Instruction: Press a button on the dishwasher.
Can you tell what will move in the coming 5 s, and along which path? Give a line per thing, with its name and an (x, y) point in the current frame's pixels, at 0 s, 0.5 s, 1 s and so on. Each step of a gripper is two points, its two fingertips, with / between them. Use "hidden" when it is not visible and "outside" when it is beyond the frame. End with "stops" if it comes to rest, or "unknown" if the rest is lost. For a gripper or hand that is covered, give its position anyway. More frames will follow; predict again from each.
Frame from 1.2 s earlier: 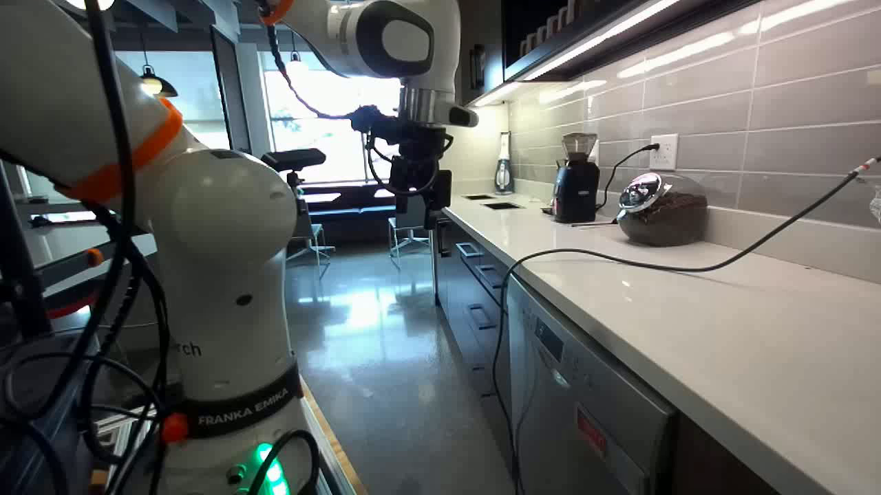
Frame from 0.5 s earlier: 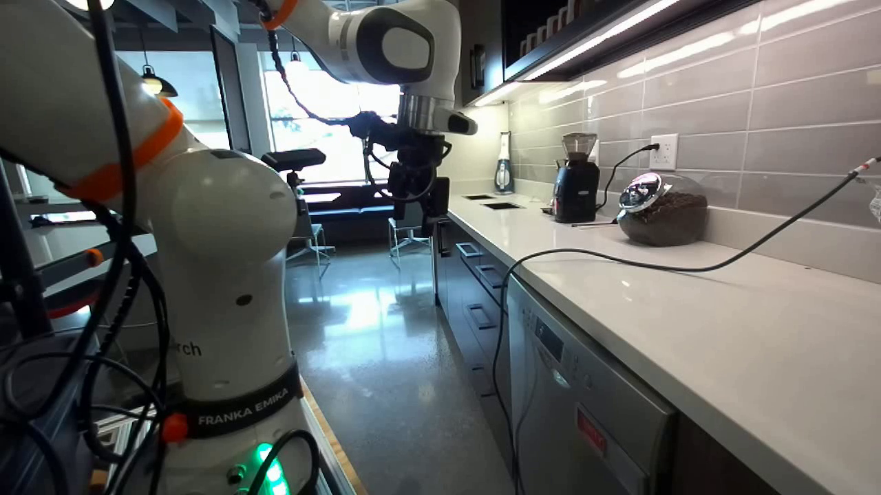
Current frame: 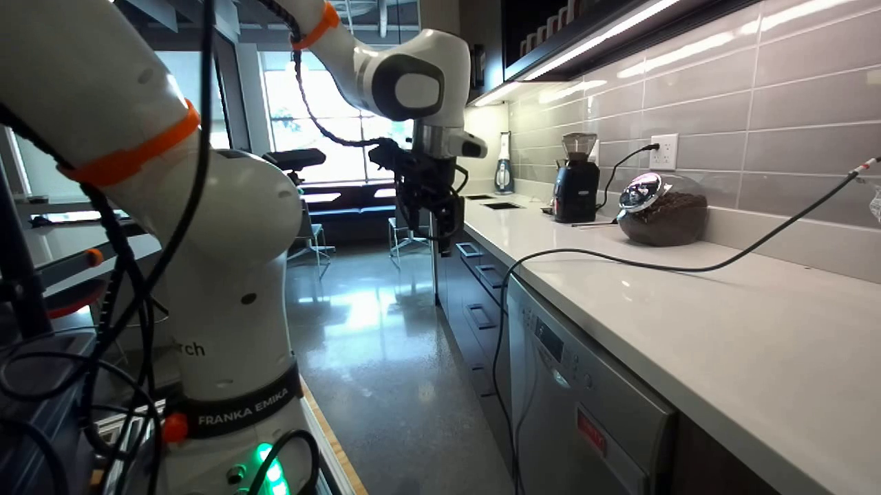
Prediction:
gripper: (445, 249)/(415, 233) (459, 285)/(428, 270) (479, 303)/(450, 290) (481, 306)/(453, 292) (492, 315)/(465, 301) (502, 323)/(484, 313) (505, 327)/(503, 325) (515, 330)/(514, 330) (523, 334)/(522, 334) (527, 333)/(527, 333) (530, 333)/(530, 333)

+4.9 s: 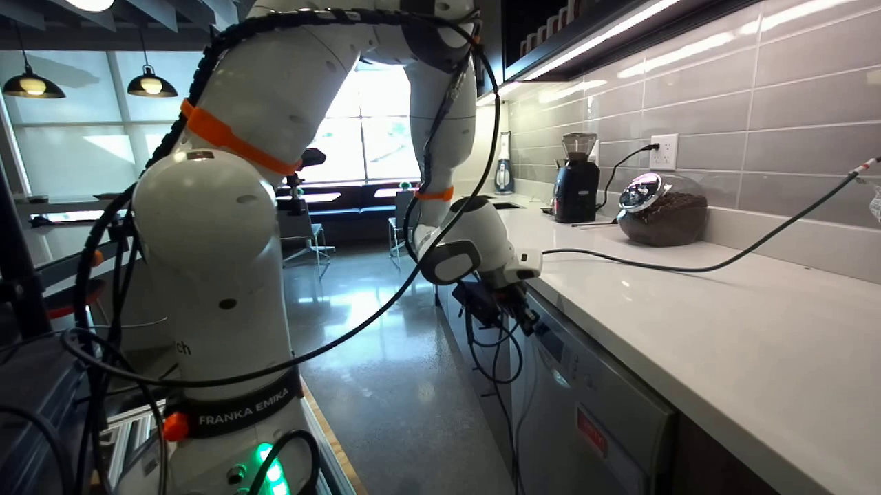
gripper: (530, 333)/(530, 333) (530, 334)/(529, 334) (529, 334)/(529, 334) (529, 334)/(529, 334) (529, 334)/(529, 334) (526, 341)/(513, 330) (513, 344)/(491, 325) (500, 328)/(475, 313) (498, 306)/(472, 294) (502, 278)/(475, 270) (503, 258)/(476, 252)

